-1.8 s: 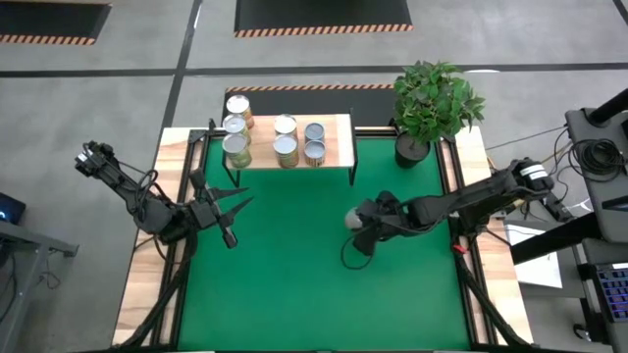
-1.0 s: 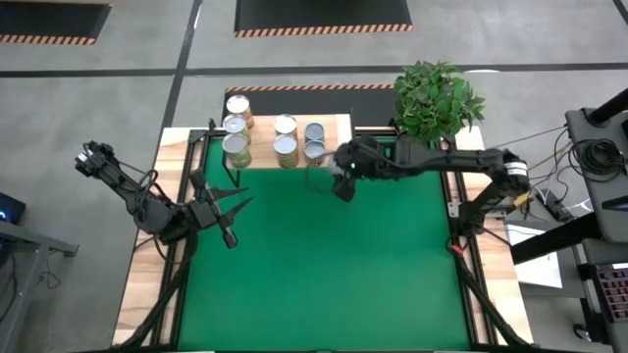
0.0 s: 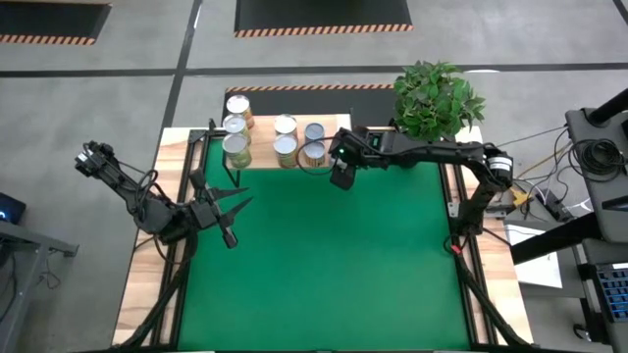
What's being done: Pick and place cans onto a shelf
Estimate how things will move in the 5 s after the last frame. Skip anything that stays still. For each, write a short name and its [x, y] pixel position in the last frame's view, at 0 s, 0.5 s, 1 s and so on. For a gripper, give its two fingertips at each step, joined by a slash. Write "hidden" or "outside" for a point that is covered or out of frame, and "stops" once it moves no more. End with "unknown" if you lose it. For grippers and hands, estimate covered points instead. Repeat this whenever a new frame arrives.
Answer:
robot's right gripper: [334, 166]/[343, 148] [335, 164]/[344, 146] [331, 171]/[338, 151] [342, 171]/[344, 167] [342, 165]/[342, 164] [341, 157]/[341, 157] [333, 143]/[333, 143] [334, 150]/[334, 149] [335, 156]/[335, 156] [333, 154]/[333, 153] [343, 169]/[343, 169]

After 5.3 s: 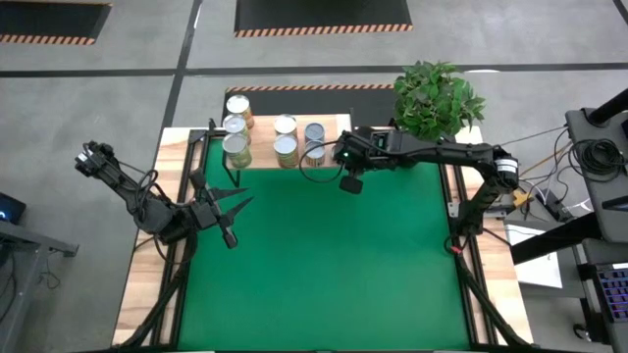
robot's right gripper: [345, 161]/[345, 161] [333, 154]/[333, 153] [331, 153]/[331, 153] [332, 155]/[332, 155] [330, 158]/[330, 158] [342, 168]/[342, 168] [344, 160]/[344, 160] [332, 149]/[332, 149] [332, 157]/[332, 157] [332, 156]/[332, 155] [342, 167]/[342, 167]

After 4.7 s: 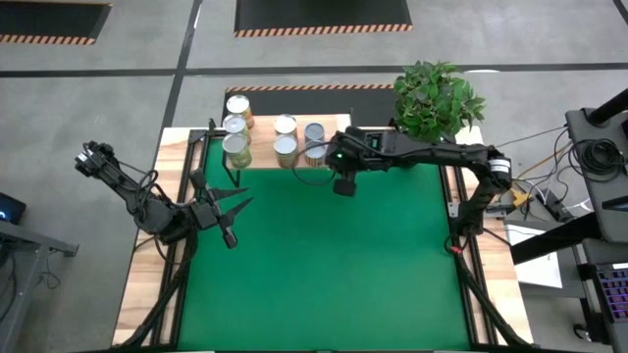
robot's left gripper: [250, 189]/[253, 196] [250, 189]/[253, 196] [250, 189]/[253, 196] [250, 189]/[253, 196] [250, 189]/[253, 196] [250, 189]/[253, 196] [242, 210]/[243, 216] [230, 230]/[231, 237] [226, 213]/[226, 218] [220, 203]/[220, 203] [226, 201]/[226, 201]
robot's right gripper: [335, 162]/[335, 161] [343, 163]/[343, 163] [335, 154]/[335, 153] [332, 151]/[332, 151] [332, 153]/[332, 153] [332, 154]/[332, 154] [328, 186]/[328, 186] [349, 195]/[349, 194] [373, 195]/[373, 194] [392, 194]/[392, 194] [402, 197]/[402, 197]

